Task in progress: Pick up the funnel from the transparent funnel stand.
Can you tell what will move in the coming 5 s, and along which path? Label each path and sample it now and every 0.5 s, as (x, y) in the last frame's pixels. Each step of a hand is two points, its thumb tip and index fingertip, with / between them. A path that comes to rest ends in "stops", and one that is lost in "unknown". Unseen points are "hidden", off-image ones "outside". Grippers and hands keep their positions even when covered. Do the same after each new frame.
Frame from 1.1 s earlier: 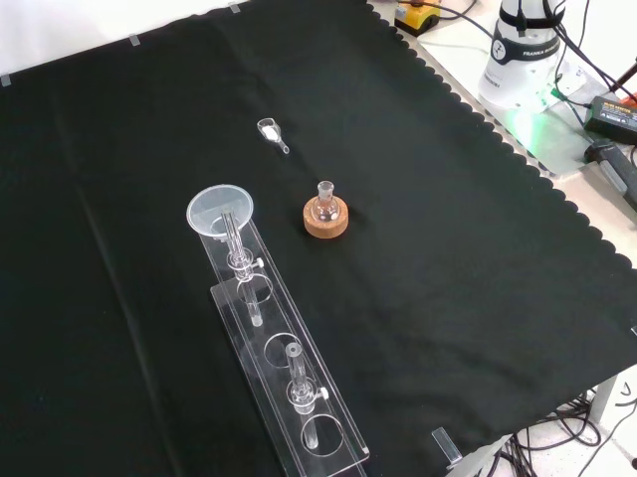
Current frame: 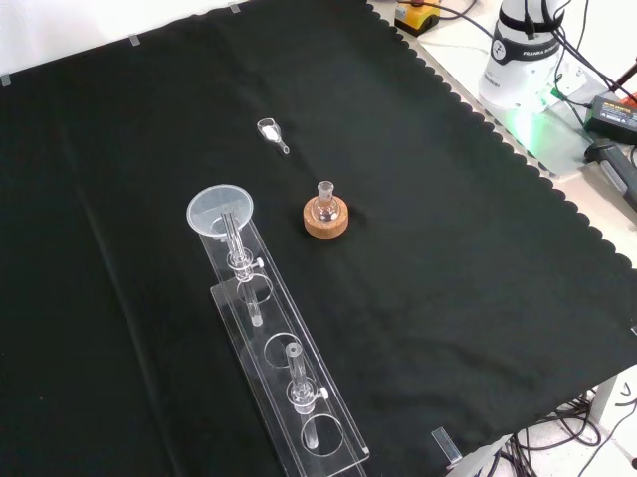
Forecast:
glass tube with white stopcock: (242, 265) (242, 265) (242, 265) (242, 265) (242, 265) (242, 265) (242, 265) (241, 265) (245, 266) (251, 266) (257, 266)
white five-fingered robot hand: outside outside outside (262, 174)/(151, 166) (272, 209)/(166, 214) (280, 231)/(176, 239) (260, 229)/(164, 235) (254, 227)/(163, 235) (258, 231)/(171, 240) (263, 236)/(182, 246) (268, 241)/(192, 252)

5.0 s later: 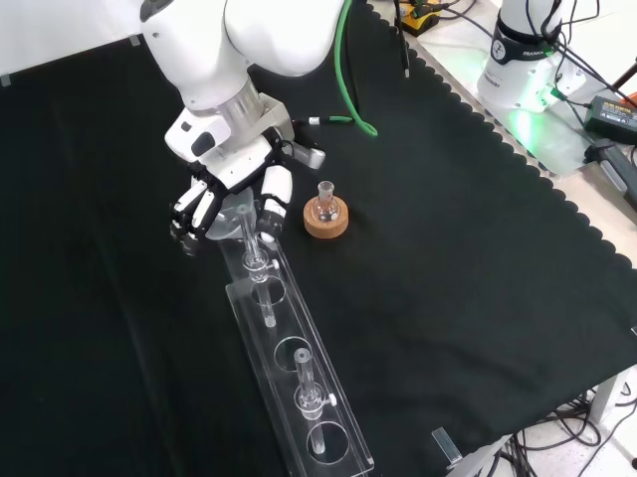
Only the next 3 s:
translucent plastic funnel: (226, 218) (235, 201) (244, 189) (254, 198) (258, 174) (262, 64) (266, 5)
transparent acrylic funnel stand: (293, 356) (295, 348) (298, 343) (300, 349) (295, 347) (294, 342) (294, 342)
glass tube with white stopcock: (257, 266) (265, 254) (272, 246) (274, 258) (265, 259) stops
glass tube with white stopcock: (311, 400) (307, 392) (307, 387) (314, 394) (311, 393) stops
white five-fingered robot hand: (268, 241)/(192, 252) (276, 234)/(200, 235) (282, 229)/(208, 223) (281, 236)/(211, 227) (276, 216)/(207, 194) (271, 115)/(204, 73) outside

